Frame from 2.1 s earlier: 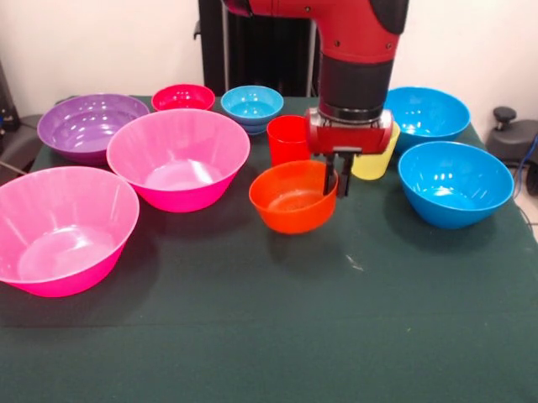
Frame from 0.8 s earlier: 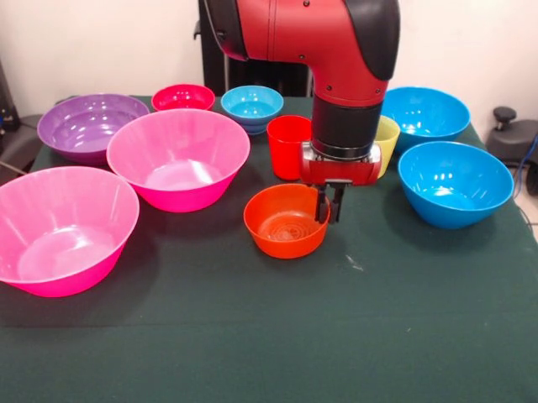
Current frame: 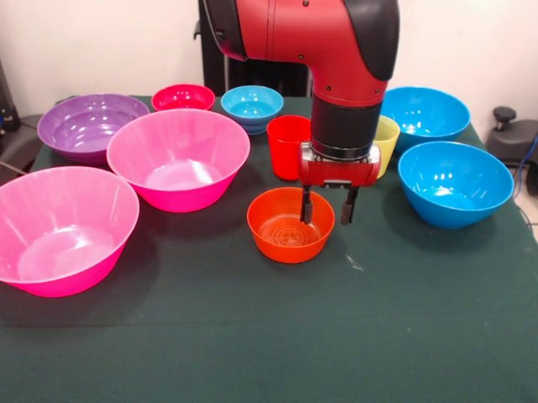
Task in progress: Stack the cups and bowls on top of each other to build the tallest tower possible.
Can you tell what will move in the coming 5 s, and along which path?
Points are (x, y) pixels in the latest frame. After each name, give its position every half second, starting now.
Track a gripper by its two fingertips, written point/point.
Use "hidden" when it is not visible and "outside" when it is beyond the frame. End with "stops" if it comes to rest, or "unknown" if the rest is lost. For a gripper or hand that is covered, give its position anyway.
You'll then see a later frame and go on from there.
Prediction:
gripper: (336, 222)/(321, 222) (343, 223)/(314, 222) (343, 220)/(314, 219) (349, 209)/(317, 207) (353, 185)/(318, 184) (343, 159)/(308, 158) (347, 151)/(313, 150) (372, 146)/(340, 146) (400, 143)/(369, 144) (410, 148)/(379, 150) (412, 164)/(382, 166)

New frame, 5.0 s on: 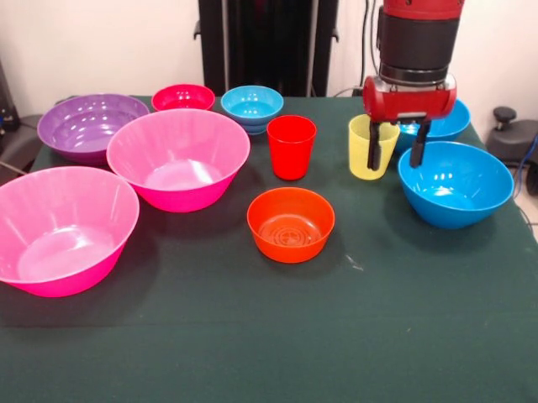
gripper: (412, 163)/(382, 165) (408, 183)/(378, 184) (397, 197)/(369, 199) (394, 199)/(367, 201) (395, 198)/(367, 199) (400, 191)/(370, 192) (391, 174)/(359, 174) (371, 151)/(338, 150) (350, 127)/(319, 125) (339, 101)/(310, 98) (330, 103)/(301, 99)

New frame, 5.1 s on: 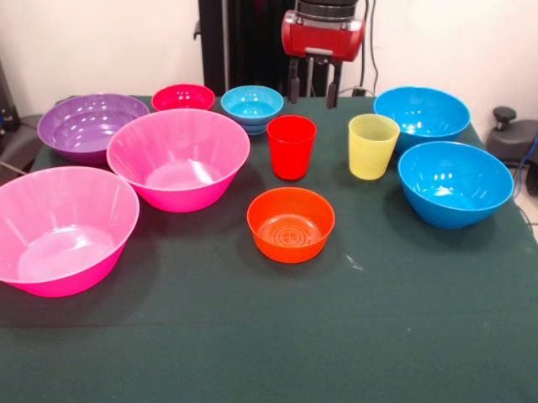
gripper: (329, 105)/(301, 101) (327, 113)/(299, 109) (325, 113)/(297, 109) (325, 113)/(297, 109) (330, 113)/(302, 110) (330, 117)/(303, 113) (336, 120)/(309, 117) (336, 123)/(309, 119) (341, 128)/(313, 125) (334, 135)/(305, 131) (325, 143)/(298, 138)

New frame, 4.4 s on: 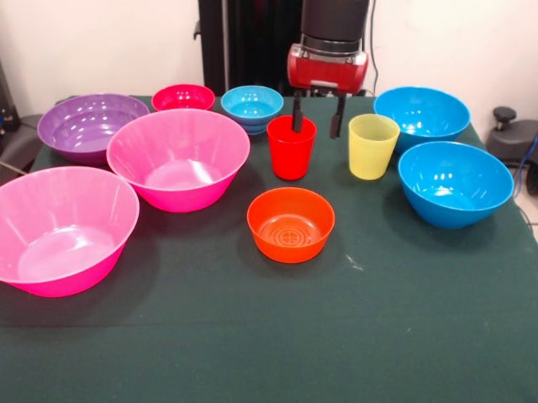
gripper: (335, 134)/(306, 130) (325, 142)/(298, 138) (322, 144)/(295, 140) (321, 145)/(294, 140) (319, 146)/(293, 141) (313, 145)/(287, 140) (306, 143)/(281, 139) (306, 143)/(281, 138) (313, 145)/(287, 141) (317, 147)/(291, 143) (306, 147)/(306, 147)

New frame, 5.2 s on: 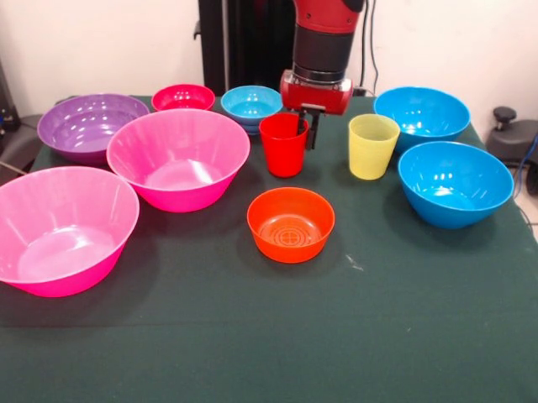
red cup: (284, 144) (287, 139) (306, 110) (320, 104) (318, 136) (306, 170) (303, 185) (302, 190) (301, 190) (296, 191) (294, 194)
gripper: (307, 148)/(307, 148) (310, 142)/(310, 142) (330, 113)/(330, 113) (347, 108)/(347, 108) (348, 138)/(348, 138) (336, 177)/(336, 177) (330, 193)/(330, 193) (329, 196)/(329, 196) (328, 197)/(328, 197) (323, 198)/(323, 198) (322, 200)/(322, 200)

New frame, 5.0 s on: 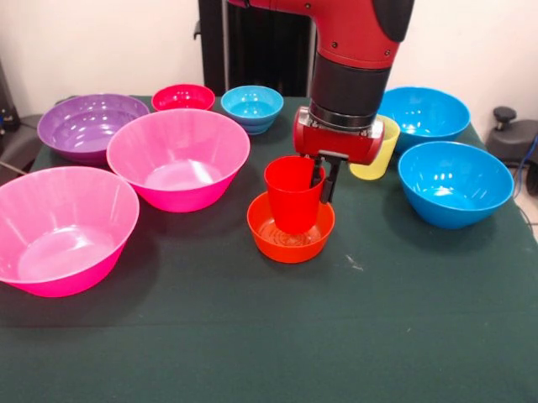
red cup: (294, 194) (293, 200) (281, 219) stops
gripper: (322, 200)/(322, 200) (320, 205)/(320, 205) (335, 211)/(303, 205) (336, 210)/(305, 204) (347, 208)/(315, 202) (342, 189)/(309, 183) (309, 165)/(276, 158) (300, 130)/(268, 124) (310, 100)/(282, 95) (324, 103)/(297, 100) (330, 123)/(305, 121)

